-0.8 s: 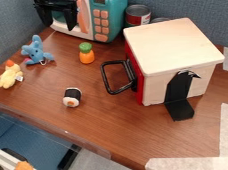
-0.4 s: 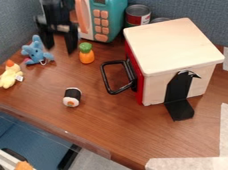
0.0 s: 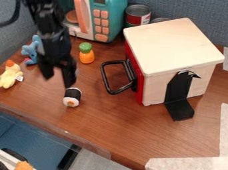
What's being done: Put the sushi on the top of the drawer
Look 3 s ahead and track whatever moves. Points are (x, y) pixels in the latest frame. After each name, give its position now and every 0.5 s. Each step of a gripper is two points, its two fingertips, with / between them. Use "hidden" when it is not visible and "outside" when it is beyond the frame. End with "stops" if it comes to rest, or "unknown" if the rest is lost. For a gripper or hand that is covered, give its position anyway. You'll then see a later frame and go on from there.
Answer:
toy sushi roll: (72, 97) (72, 98) (72, 98) (104, 70) (135, 42) (149, 34) (150, 40)
black robot gripper: (47, 79)/(68, 88) (55, 90)/(75, 98) (63, 102)/(82, 108) (94, 73)/(113, 79) (126, 45)/(144, 50) (138, 34)/(159, 40) (138, 34)/(164, 43)

